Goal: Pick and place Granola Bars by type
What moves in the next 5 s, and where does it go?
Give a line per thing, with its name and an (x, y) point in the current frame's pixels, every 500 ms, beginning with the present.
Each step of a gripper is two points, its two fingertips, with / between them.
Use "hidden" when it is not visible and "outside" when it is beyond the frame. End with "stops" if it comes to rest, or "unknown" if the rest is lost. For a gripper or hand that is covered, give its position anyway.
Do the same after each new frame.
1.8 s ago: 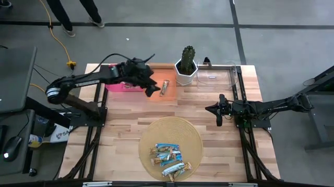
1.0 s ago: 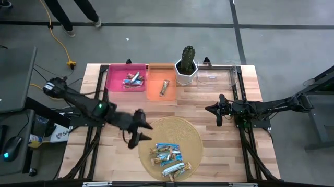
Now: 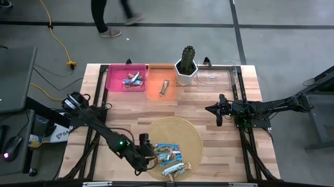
gold-wrapped granola bar: (161, 150) (161, 150) (161, 150) (161, 150) (161, 150) (161, 150) (162, 149) (168, 143) (172, 125) (169, 90) (165, 60)
robot's left gripper: (155, 148)/(155, 158) (155, 149)/(154, 158) (155, 145)/(155, 154) (158, 146)/(157, 155) (157, 148)/(156, 156) (155, 153)/(155, 156) (155, 146)/(155, 149) (162, 139)/(162, 142) (169, 126)/(171, 129) (164, 93)/(166, 96) (157, 63)/(159, 64)

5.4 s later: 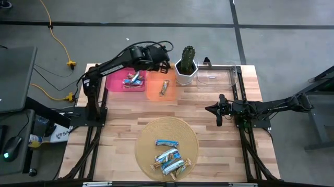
gold-wrapped granola bar: (162, 63) (163, 74) (162, 79) (161, 83) stops
robot's left gripper: (152, 63)/(155, 63) (159, 78)/(161, 78) (157, 83)/(159, 83) (158, 85)/(160, 85) (157, 87)/(161, 87) (154, 78)/(161, 80) (154, 86)/(157, 93) (153, 115)/(153, 125) (154, 132)/(154, 143) (155, 145)/(158, 154) (154, 156)/(158, 165)

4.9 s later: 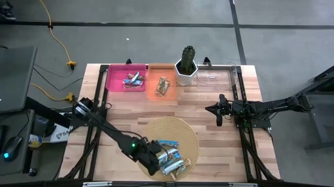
gold-wrapped granola bar: (162, 162) (162, 162) (162, 162) (162, 162) (162, 161) (163, 161) (164, 161) (173, 162) (181, 157) (174, 126) (168, 84)
robot's left gripper: (154, 152)/(157, 161) (153, 161)/(155, 170) (155, 159)/(157, 168) (155, 160)/(157, 169) (156, 162)/(157, 167) (154, 165)/(155, 167) (156, 160)/(156, 162) (167, 163)/(167, 166) (177, 161)/(177, 164) (171, 127)/(173, 130) (164, 90)/(166, 93)

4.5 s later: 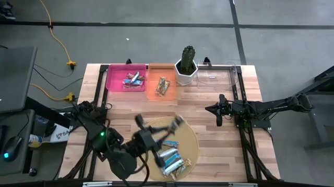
gold-wrapped granola bar: (174, 126) (168, 84) (162, 52) (160, 50) (160, 67) (157, 79) (155, 83) (154, 85) stops
robot's left gripper: (171, 127)/(173, 130) (164, 90)/(166, 93) (157, 56)/(159, 58) (157, 56)/(159, 57) (161, 77)/(162, 77) (159, 84)/(161, 84) (155, 85)/(156, 85) (153, 86)/(157, 87) (158, 86)/(162, 87) (160, 84)/(163, 86) (160, 98)/(161, 102)

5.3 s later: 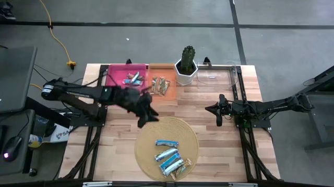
blue-wrapped granola bar: (167, 143) (167, 143) (167, 143) (167, 143) (167, 143) (167, 143) (167, 143) (169, 145) (175, 148) (191, 153) (206, 135)
robot's left gripper: (159, 114)/(160, 119) (154, 134)/(155, 140) (155, 148)/(155, 155) (159, 144)/(157, 150) (162, 141)/(160, 148) (162, 139)/(160, 148) (163, 139)/(161, 147) (162, 142)/(161, 145) (169, 146)/(169, 148) (184, 158)/(183, 160) (203, 137)/(202, 139)

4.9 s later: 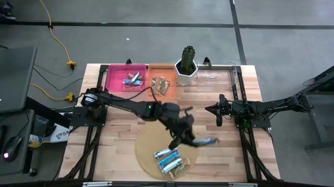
blue-wrapped granola bar: (205, 141) (214, 109) (223, 78) (225, 75) (224, 80) (217, 87) (210, 89) (203, 91) stops
robot's left gripper: (198, 145)/(197, 147) (216, 101)/(216, 104) (223, 79)/(225, 81) (220, 79)/(221, 80) (223, 84)/(224, 86) (209, 91)/(209, 94) (195, 95)/(194, 98) (195, 95)/(195, 98) (197, 92)/(197, 95) stops
robot's right gripper: (205, 109)/(205, 109) (205, 109)/(205, 109) (205, 109)/(205, 109) (205, 109)/(205, 109) (205, 109)/(205, 109) (205, 109)/(205, 109) (205, 108)/(205, 108) (205, 106)/(205, 106) (210, 100)/(210, 100) (214, 97)/(214, 93) (212, 95)/(212, 84)

